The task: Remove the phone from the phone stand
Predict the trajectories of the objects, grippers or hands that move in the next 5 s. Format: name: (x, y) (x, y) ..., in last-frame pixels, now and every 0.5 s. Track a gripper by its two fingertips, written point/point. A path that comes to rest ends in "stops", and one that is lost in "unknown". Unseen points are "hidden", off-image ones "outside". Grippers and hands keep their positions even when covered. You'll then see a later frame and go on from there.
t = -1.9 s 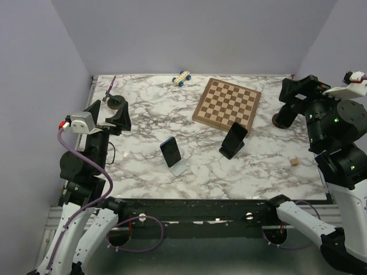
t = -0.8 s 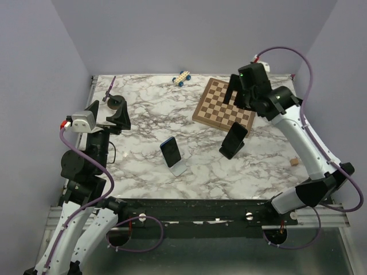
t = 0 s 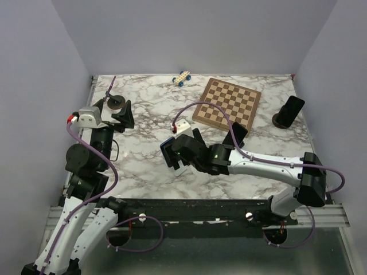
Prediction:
blue-edged phone: (170, 152) (170, 152) (170, 152) (170, 152) (170, 152) (173, 147) (188, 123) (186, 129) (181, 135) (180, 136) (172, 133)
robot's left gripper: (104, 99)/(129, 100) (107, 99)/(132, 99) (108, 99)/(133, 100) (109, 99)/(133, 100) (109, 99)/(134, 100) (109, 99)/(134, 100) (122, 96)/(146, 99) (166, 131)/(180, 136) (174, 141)/(182, 143) (177, 136)/(180, 137) (175, 135)/(175, 135)
robot's right gripper: (173, 157)/(191, 146) (163, 157)/(180, 145) (160, 154)/(177, 143) (160, 154)/(176, 143) (161, 153)/(175, 144) (161, 151)/(176, 142) (177, 115)/(193, 114) (179, 124)/(193, 123) (174, 130)/(186, 130) (174, 131)/(186, 132) (175, 126)/(189, 127)

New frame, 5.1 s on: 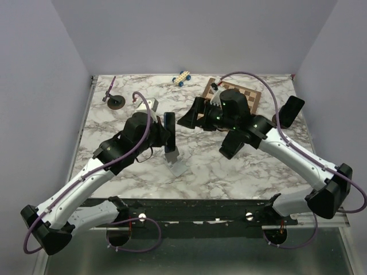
blue-edged phone: (170, 132) (113, 135) (110, 125) (112, 122) (111, 124) stops
robot's left gripper: (168, 133)/(168, 133) (111, 135)/(111, 135) (107, 125)/(107, 125) (110, 122)/(110, 122) (109, 125)/(108, 124) (111, 129)/(109, 121) (109, 128)/(109, 114) (136, 100)/(146, 87) (144, 99)/(161, 96) (136, 97)/(155, 95) (136, 99)/(154, 96)
robot's right gripper: (179, 121)/(194, 123) (198, 111)/(214, 114) (204, 113)/(219, 116) (207, 114)/(223, 117) (206, 114)/(221, 118) (206, 114)/(221, 118) (207, 116)/(224, 119) (220, 121)/(241, 125) (232, 127)/(252, 137) (226, 134)/(244, 144) (230, 133)/(246, 145)

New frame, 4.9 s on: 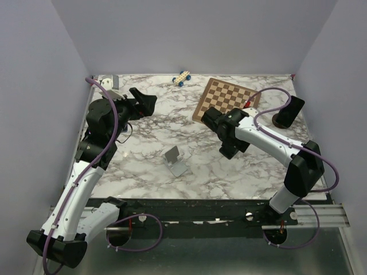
black phone: (235, 138) (235, 138) (235, 138) (235, 138) (235, 138) (234, 137) (232, 129) (218, 131) (207, 134) (202, 137) (201, 138)
robot's left gripper: (136, 99)/(155, 96) (136, 99)/(154, 95) (136, 99)/(154, 95) (136, 99)/(154, 95) (136, 99)/(154, 96) (137, 99)/(155, 96) (138, 100)/(156, 97) (156, 100)/(172, 102) (172, 131)/(182, 138) (188, 143)/(197, 149) (197, 137)/(202, 139)
robot's right gripper: (228, 133)/(245, 145) (229, 131)/(246, 142) (230, 130)/(245, 141) (232, 127)/(247, 138) (234, 128)/(247, 138) (235, 128)/(248, 137) (235, 116)/(250, 125) (212, 119)/(229, 122) (201, 124)/(217, 125) (194, 128)/(208, 128) (194, 128)/(208, 129)

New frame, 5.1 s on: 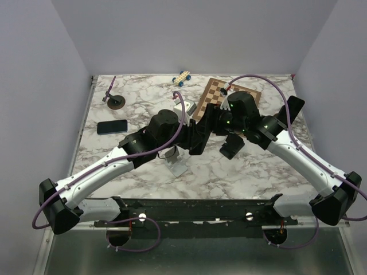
black phone: (201, 138) (202, 139) (181, 135) (120, 120) (112, 140) (110, 138) stops
robot's left gripper: (198, 136)/(202, 138) (201, 137)/(202, 137) (186, 135)/(187, 135) (113, 121)/(114, 120) (109, 141)/(109, 140) (108, 141)/(108, 140) (110, 139)/(110, 138) (110, 139)/(109, 133) (113, 143)/(110, 128) (107, 137)/(103, 120) (130, 93)/(140, 81)
robot's right gripper: (194, 129)/(208, 129) (195, 129)/(209, 130) (209, 117)/(226, 121) (223, 112)/(241, 118) (225, 115)/(243, 121) (229, 116)/(246, 123) (227, 117)/(245, 124) (226, 117)/(243, 124) (226, 117)/(243, 124) (224, 118)/(242, 125) (217, 125)/(237, 131)

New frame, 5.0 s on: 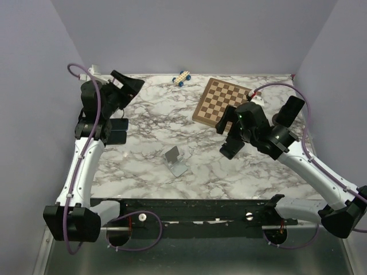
black phone: (290, 111) (290, 111) (290, 111) (290, 111) (288, 111) (288, 111) (288, 111) (288, 111) (287, 111) (291, 103) (280, 100)
robot's left gripper: (131, 92)/(141, 81) (142, 99)/(155, 94) (147, 100)/(159, 96) (149, 100)/(160, 97) (150, 100)/(161, 97) (151, 100)/(162, 97) (151, 100)/(162, 97) (152, 100)/(162, 97) (152, 100)/(162, 97) (152, 100)/(162, 97) (158, 103)/(167, 100)
robot's right gripper: (217, 125)/(237, 131) (236, 110)/(255, 117) (277, 92)/(295, 102) (287, 99)/(306, 106) (285, 103)/(303, 110) (282, 103)/(300, 110) (284, 103)/(300, 110) (285, 103)/(300, 109) (284, 102)/(299, 107) (289, 94)/(305, 100) (278, 89)/(293, 97)

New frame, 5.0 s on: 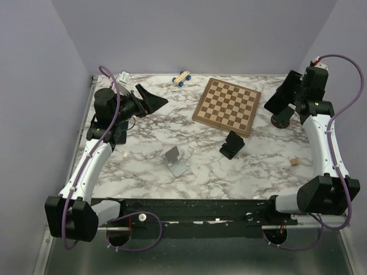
black phone: (280, 100) (240, 107) (203, 122) (178, 137) (171, 143) (169, 143) (149, 135) (118, 143) (109, 148) stops
robot's left gripper: (157, 103)/(167, 100) (172, 109)/(183, 110) (155, 112)/(169, 119) (166, 133)/(176, 139) (170, 142)/(177, 145) (172, 144)/(173, 145) (159, 140)/(160, 140) (113, 140)/(113, 139) (107, 146)/(107, 145) (111, 149)/(111, 148) (109, 148)/(109, 148)
robot's right gripper: (278, 89)/(293, 97) (240, 96)/(252, 102) (198, 113)/(208, 114) (176, 129)/(186, 128) (169, 136)/(179, 134) (167, 135)/(178, 133) (200, 108)/(217, 111) (217, 108)/(234, 113) (227, 109)/(244, 114) (225, 110)/(242, 115) (222, 111)/(239, 116)

